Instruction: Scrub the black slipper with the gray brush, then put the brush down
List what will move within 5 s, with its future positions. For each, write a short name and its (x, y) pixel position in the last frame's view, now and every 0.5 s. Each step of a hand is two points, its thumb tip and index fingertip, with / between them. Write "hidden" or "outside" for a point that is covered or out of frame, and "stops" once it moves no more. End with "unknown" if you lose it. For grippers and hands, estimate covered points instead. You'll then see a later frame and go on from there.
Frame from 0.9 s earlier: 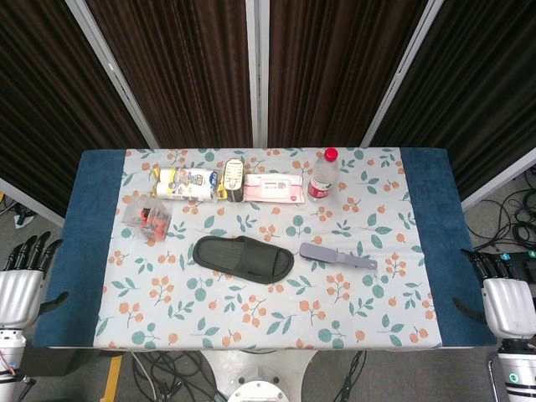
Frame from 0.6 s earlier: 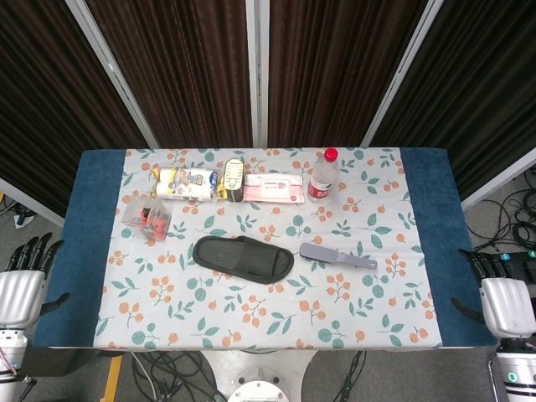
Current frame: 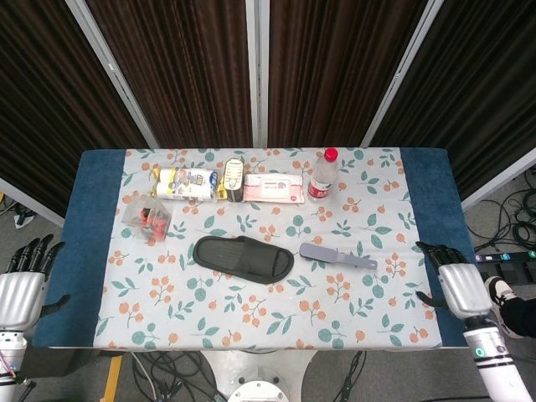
gray brush: (337, 256) (337, 256) (337, 252) (337, 255) (337, 255) (336, 256) (335, 255) (335, 243) (333, 234) (322, 237) (312, 243)
left robot hand: (70, 296)/(64, 243) (69, 299)/(63, 245) (65, 301)/(59, 247) (65, 301)/(58, 248) (64, 302)/(56, 250) (62, 304)/(54, 252) (61, 305)/(52, 252) (80, 294)/(74, 242) (131, 276)/(141, 226) (187, 267)/(211, 224) (202, 268)/(227, 228)
right robot hand: (416, 292)/(416, 243) (365, 276)/(353, 228) (351, 257)/(338, 212) (352, 268)/(340, 236) (349, 270)/(341, 245) (345, 272)/(341, 250) (341, 266)/(338, 250) (341, 253)/(340, 239) (340, 245)/(339, 229) (331, 247)/(327, 231) (322, 251)/(318, 237)

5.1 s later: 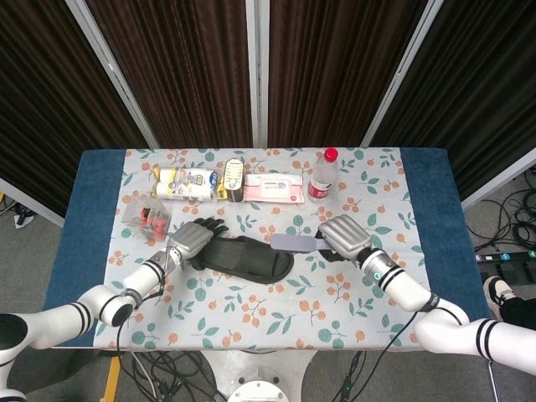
gray brush: (310, 244) (288, 251) (281, 259) (279, 253) (280, 261) (283, 255) (283, 268) (316, 252) (344, 247) (347, 253) (345, 252)
left robot hand: (204, 268)/(229, 229) (206, 267)/(228, 234) (207, 267)/(228, 236) (207, 267)/(228, 235) (207, 266)/(228, 234) (208, 266)/(229, 234) (207, 266)/(229, 234) (204, 265)/(231, 222) (183, 250)/(202, 202) (168, 250)/(185, 202) (90, 254)/(90, 199)
right robot hand: (321, 252)/(317, 238) (298, 258)/(293, 244) (293, 264)/(284, 251) (291, 259)/(282, 246) (291, 266)/(281, 254) (296, 260)/(287, 247) (294, 272)/(285, 259) (327, 259)/(322, 245) (352, 255)/(347, 240) (353, 262)/(338, 224) (420, 256)/(415, 208)

